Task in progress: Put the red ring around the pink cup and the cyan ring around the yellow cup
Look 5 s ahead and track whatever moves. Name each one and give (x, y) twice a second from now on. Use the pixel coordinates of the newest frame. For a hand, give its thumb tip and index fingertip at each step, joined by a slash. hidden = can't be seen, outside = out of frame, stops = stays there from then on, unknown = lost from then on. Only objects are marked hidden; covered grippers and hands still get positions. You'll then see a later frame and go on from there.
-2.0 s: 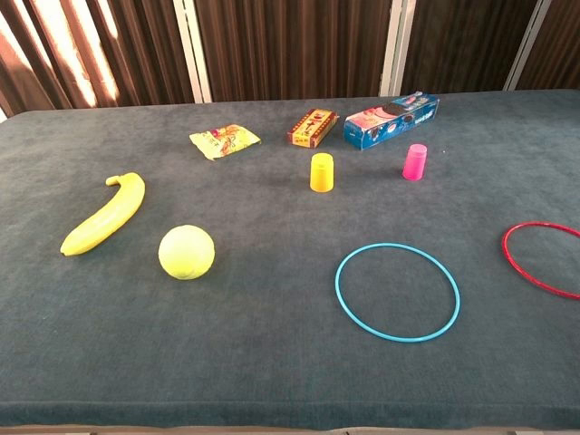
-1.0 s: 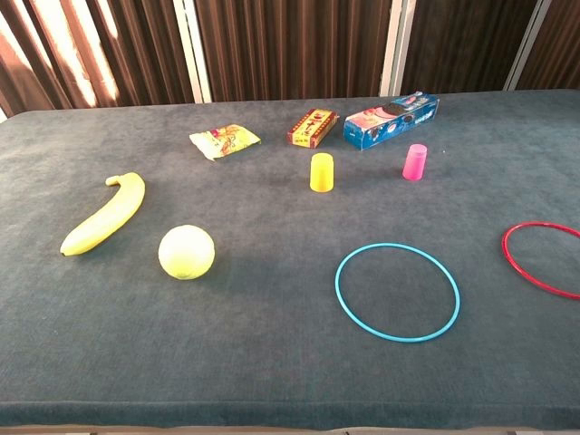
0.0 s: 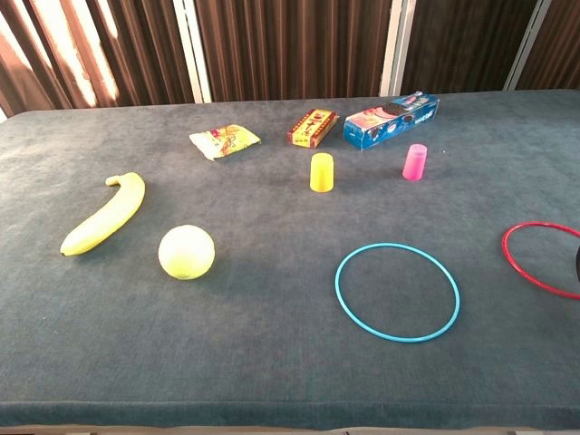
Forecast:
red ring: (563, 260) (563, 260) (563, 260) (565, 262) (578, 250) (545, 212) (427, 148) (413, 150) (413, 165) (418, 175) (418, 175)
five-fingered robot hand: outside outside outside outside outside (564, 266)/(560, 259) (438, 193)/(436, 187) (420, 190)/(419, 185) (422, 193)/(419, 188) (421, 194)/(414, 186) (447, 243)/(435, 231)

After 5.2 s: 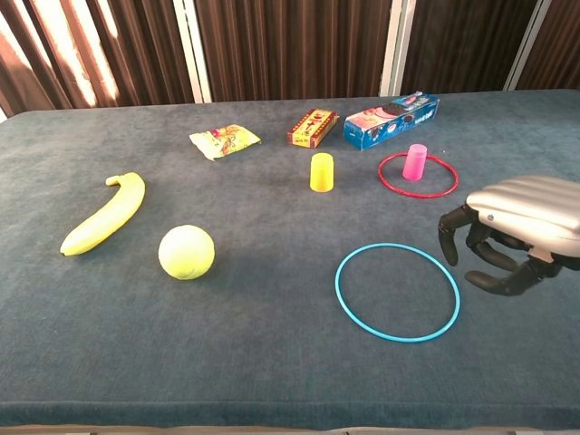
cyan ring: (397, 292) (397, 292) (397, 292) (397, 292) (398, 282) (388, 262) (372, 191) (347, 160) (329, 172) (333, 187) (334, 190)
five-fingered robot hand: (468, 276)/(453, 263) (469, 325)/(452, 313) (441, 340)/(426, 327) (430, 344)/(418, 333) (432, 345)/(427, 338) (424, 317)/(420, 309) (397, 242)/(395, 235) (366, 204)/(364, 197) (345, 212)/(344, 206) (352, 210)/(349, 205) (359, 201)/(352, 187)

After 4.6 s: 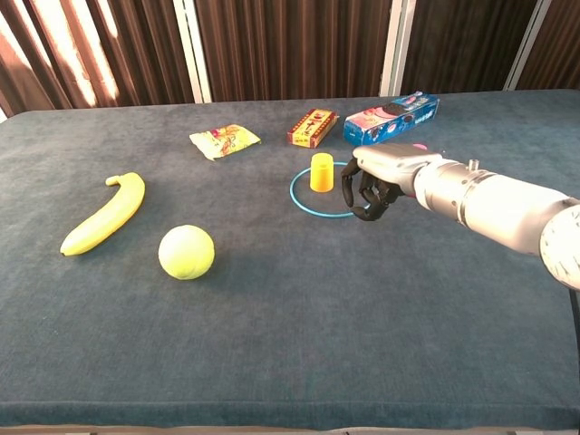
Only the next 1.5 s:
five-fingered robot hand: (353, 209)/(350, 205) (361, 198)/(353, 182) outside outside

